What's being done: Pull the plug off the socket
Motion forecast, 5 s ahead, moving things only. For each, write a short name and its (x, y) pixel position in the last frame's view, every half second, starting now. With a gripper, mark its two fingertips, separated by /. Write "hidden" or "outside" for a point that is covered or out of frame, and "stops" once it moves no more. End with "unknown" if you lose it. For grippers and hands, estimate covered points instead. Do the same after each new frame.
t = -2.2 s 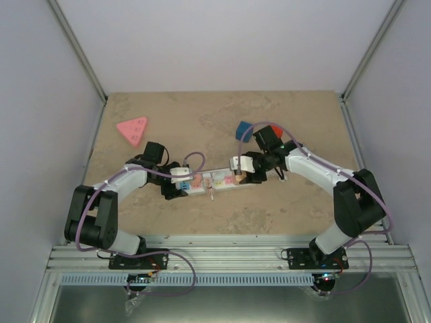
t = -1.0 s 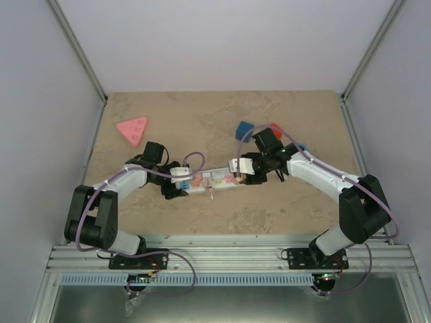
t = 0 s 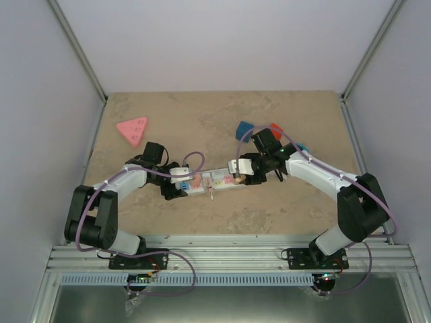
robot's right gripper: (240, 182)/(237, 167) (240, 183)/(237, 168) (241, 182)/(237, 167) (240, 183)/(237, 168) (240, 182)/(237, 167) (241, 181)/(238, 166) (241, 182)/(238, 167) (242, 179)/(238, 164) (250, 171)/(249, 155) (270, 148)/(275, 133) (279, 146)/(285, 132)

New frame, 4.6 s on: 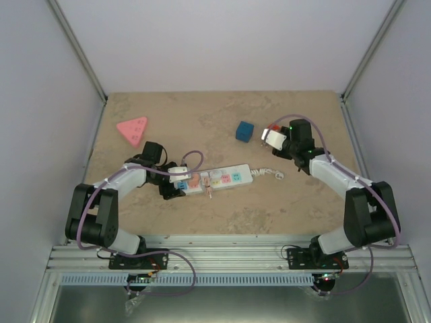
red cube adapter: (273, 132) (271, 130) (269, 128) (267, 128) (266, 128) (266, 128) hidden (265, 128) stops
robot's right gripper: (275, 145)/(280, 131) (279, 146)/(285, 133) (276, 139)/(282, 127) (277, 137)/(282, 125) (272, 144)/(281, 126) (268, 145)/(278, 124) (257, 147)/(265, 124) (233, 175)/(231, 151) (221, 180)/(218, 161) (217, 183)/(214, 170) (217, 182)/(214, 171)

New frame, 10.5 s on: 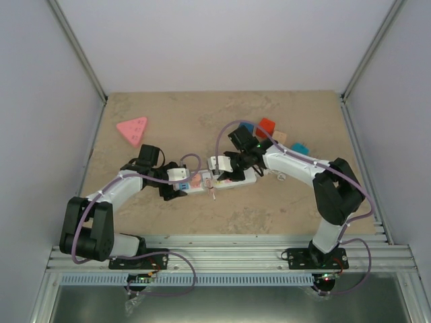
white charger with pink cable: (217, 174) (214, 176) (215, 174) (214, 174) (215, 174) (215, 173) (219, 169) (226, 156) (232, 148) (247, 144) (280, 159)
robot's right gripper: (218, 179)/(217, 173) (215, 181)/(214, 174) (217, 179)/(215, 173) (216, 179)/(215, 173) (216, 179)/(214, 173) (217, 178)/(216, 172) (218, 174)/(217, 167) (227, 162)/(227, 155) (232, 152)/(234, 146) (247, 145)/(249, 139) (288, 161)/(291, 155)

